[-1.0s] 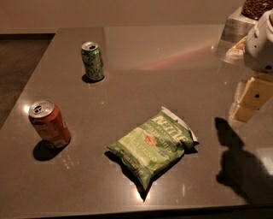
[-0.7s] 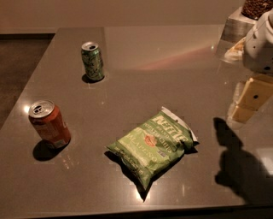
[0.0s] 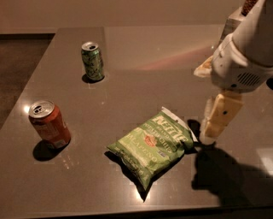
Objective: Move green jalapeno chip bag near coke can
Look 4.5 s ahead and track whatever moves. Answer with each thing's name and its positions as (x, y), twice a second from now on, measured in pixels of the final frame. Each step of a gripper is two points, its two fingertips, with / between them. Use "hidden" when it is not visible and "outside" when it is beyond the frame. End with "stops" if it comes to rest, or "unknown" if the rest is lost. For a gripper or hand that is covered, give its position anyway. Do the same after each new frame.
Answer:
green jalapeno chip bag: (152, 146) (152, 146) (152, 146) (152, 146) (152, 145) (140, 143) (128, 140) (114, 139) (96, 144) (85, 140)
robot gripper: (206, 141)/(195, 74) (178, 157)/(164, 89) (160, 163)/(147, 95) (157, 166)/(144, 104) (158, 169)/(144, 116) (145, 160)/(135, 121) (132, 151)/(126, 126) (118, 146)/(114, 131) (99, 150)/(96, 135) (89, 147)/(86, 132)

